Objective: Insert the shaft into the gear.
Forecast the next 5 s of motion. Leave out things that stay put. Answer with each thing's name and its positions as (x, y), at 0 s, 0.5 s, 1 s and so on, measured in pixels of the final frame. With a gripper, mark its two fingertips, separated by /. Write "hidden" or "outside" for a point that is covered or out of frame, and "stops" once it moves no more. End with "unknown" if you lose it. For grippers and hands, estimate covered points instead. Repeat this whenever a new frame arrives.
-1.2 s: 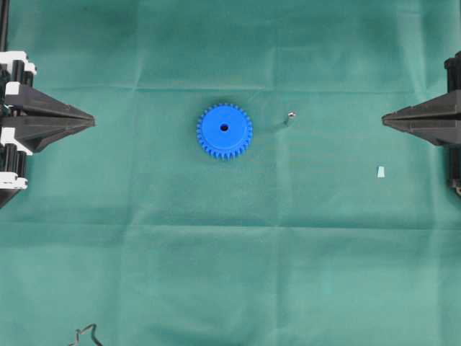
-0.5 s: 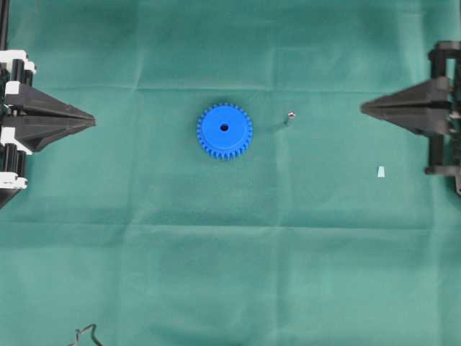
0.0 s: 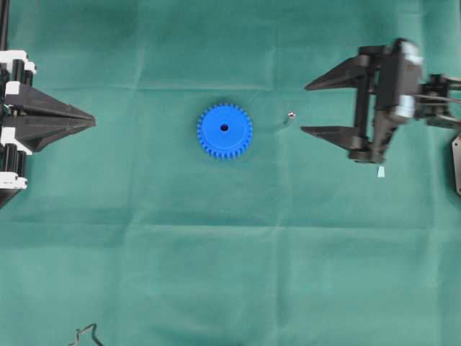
small metal shaft: (290, 118) (290, 118) (290, 119) (288, 118) (281, 113) (269, 111) (221, 118) (218, 120) (224, 123) (229, 126) (230, 126)
robot's right gripper: (296, 129)/(303, 82) (277, 133)/(288, 94) (280, 126)/(286, 105) (282, 119)/(284, 112) (280, 110)/(281, 102) (273, 107)/(275, 99) (214, 119)/(215, 110) (212, 119)/(213, 111) (214, 123)/(216, 115) (219, 126)/(221, 118) (220, 126)/(221, 118)

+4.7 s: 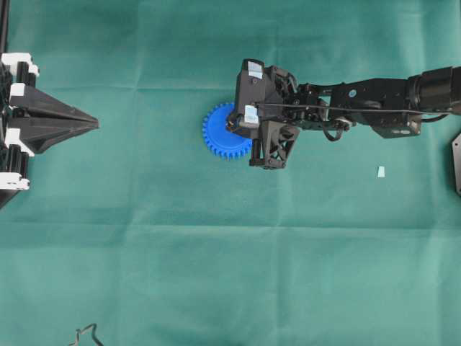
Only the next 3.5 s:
robot's right gripper: (219, 126)/(221, 118) (219, 128)/(222, 117) (216, 143)/(225, 100) (216, 127)/(226, 79) (239, 126)/(248, 77) (324, 124)/(331, 69) (365, 128)/(370, 72) (361, 129)/(367, 74)

